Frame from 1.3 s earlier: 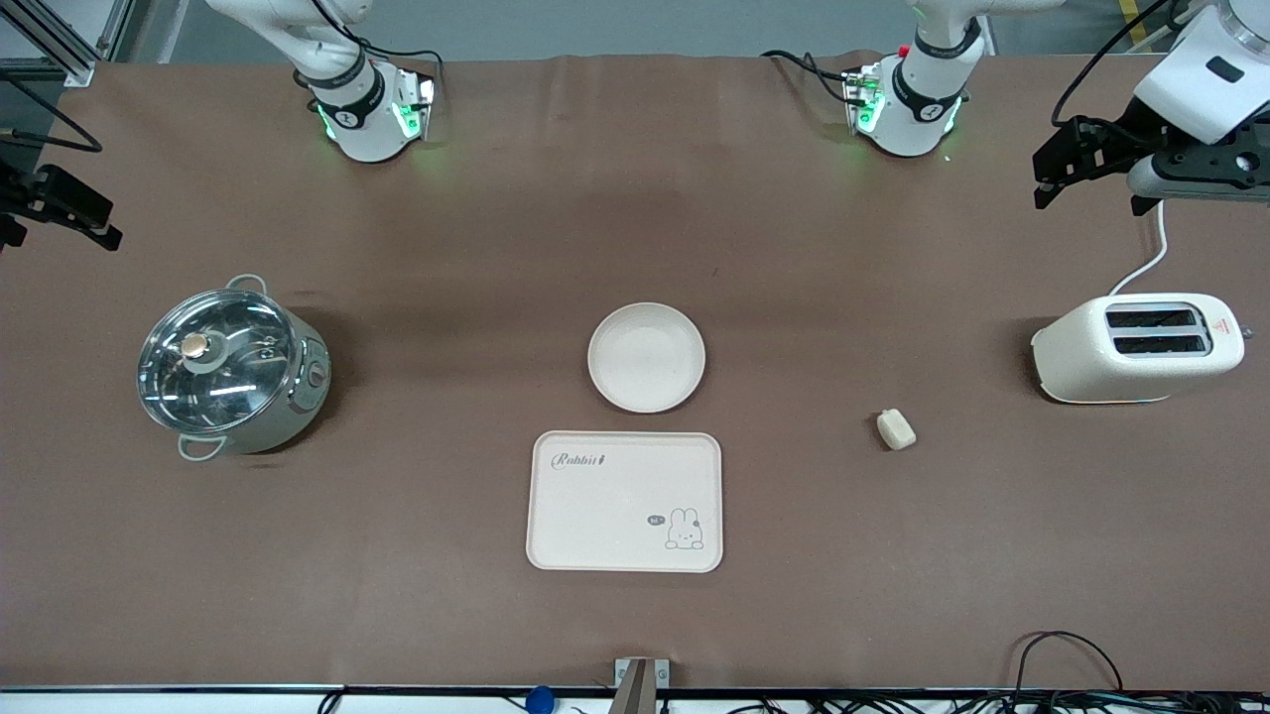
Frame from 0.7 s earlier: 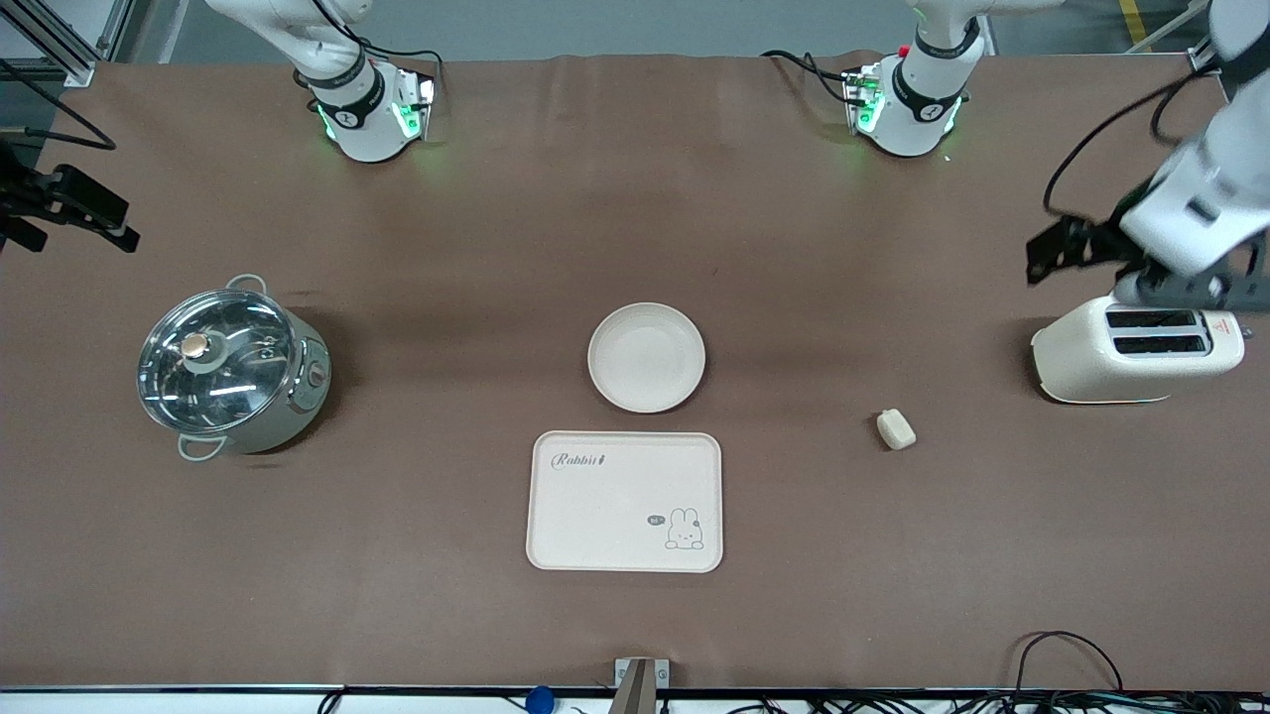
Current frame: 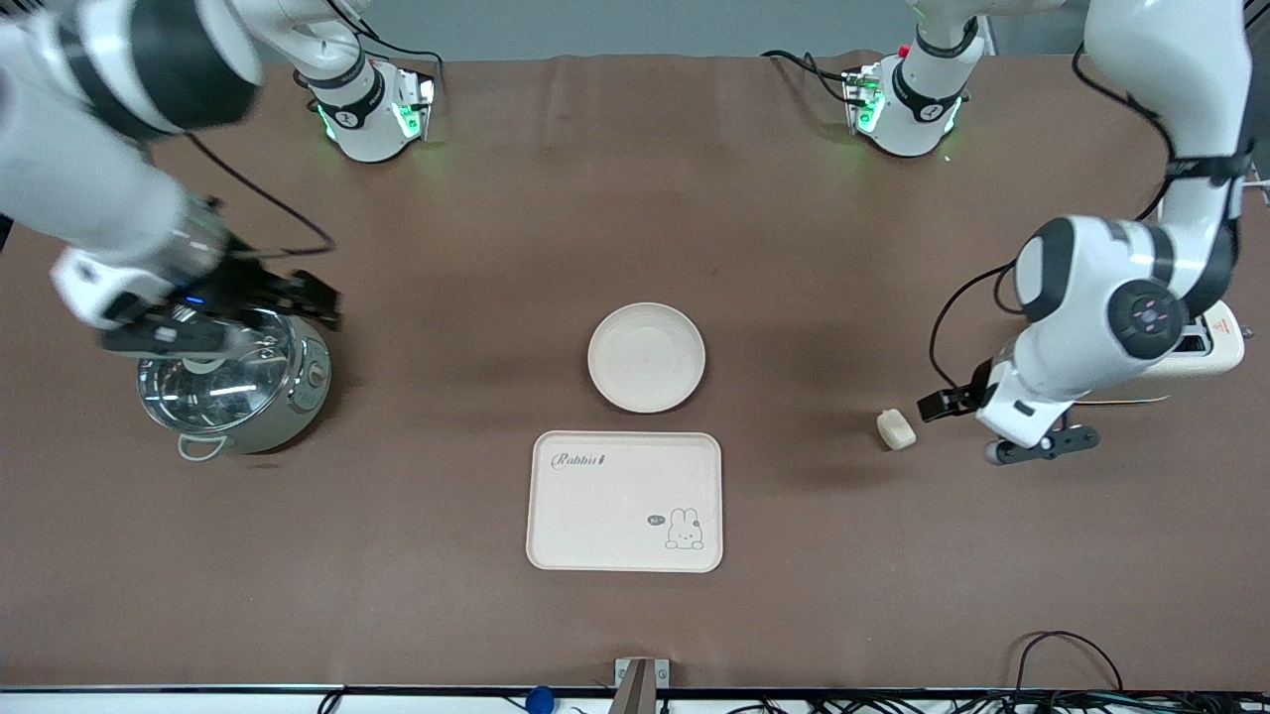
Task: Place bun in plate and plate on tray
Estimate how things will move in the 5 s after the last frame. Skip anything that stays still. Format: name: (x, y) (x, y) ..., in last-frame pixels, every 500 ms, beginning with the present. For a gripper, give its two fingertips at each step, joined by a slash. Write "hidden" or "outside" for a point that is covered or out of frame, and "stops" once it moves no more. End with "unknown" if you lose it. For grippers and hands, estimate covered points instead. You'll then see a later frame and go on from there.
small cream bun: (895, 428) (895, 428) (867, 421) hidden hidden hidden (657, 347) (669, 364) (648, 445) (641, 481) (641, 498)
round cream plate: (645, 357) (645, 357) (645, 357) (645, 357) (645, 357) (645, 357) (645, 359) (654, 376) (632, 452) (624, 488) (623, 506)
robot's left gripper: (925, 418)/(981, 407) (887, 441)/(935, 431) (858, 439)/(877, 435) (729, 389)/(745, 384) (634, 344)/(651, 338) (642, 359)/(669, 349) (694, 390)/(747, 366) (897, 390)/(965, 369) (1035, 288)/(1124, 283) (1047, 218)/(1136, 219) (1042, 210)/(1130, 211)
robot's right gripper: (274, 326)/(344, 325) (468, 364)/(524, 371) (555, 362)/(605, 369) (567, 348)/(614, 354) (565, 350)/(605, 355) (577, 353)/(596, 356) (587, 355)/(593, 355) (597, 357)/(600, 357) (581, 426)/(583, 427) (566, 475)/(568, 476) (563, 471)/(580, 480)

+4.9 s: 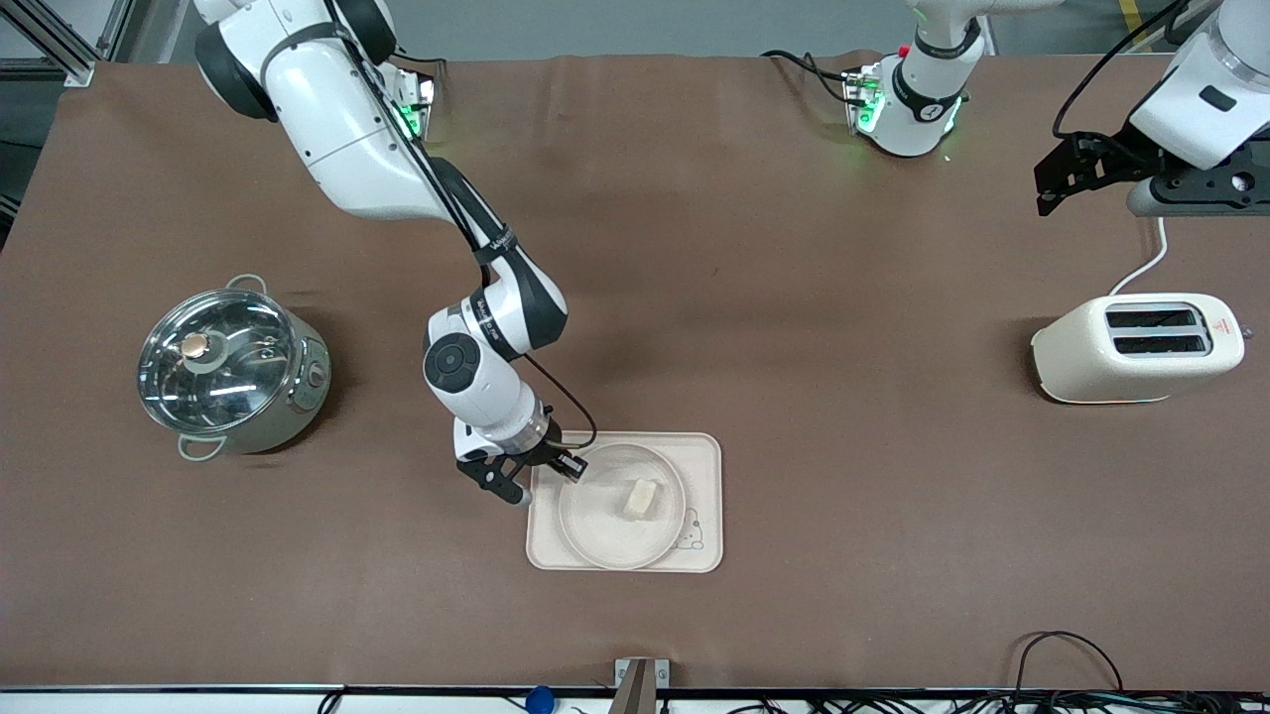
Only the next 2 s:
robot's right gripper: (566, 471)/(577, 478) (541, 466)/(584, 490) (375, 407)/(431, 432) (169, 336)/(241, 348) (68, 277)/(150, 282)

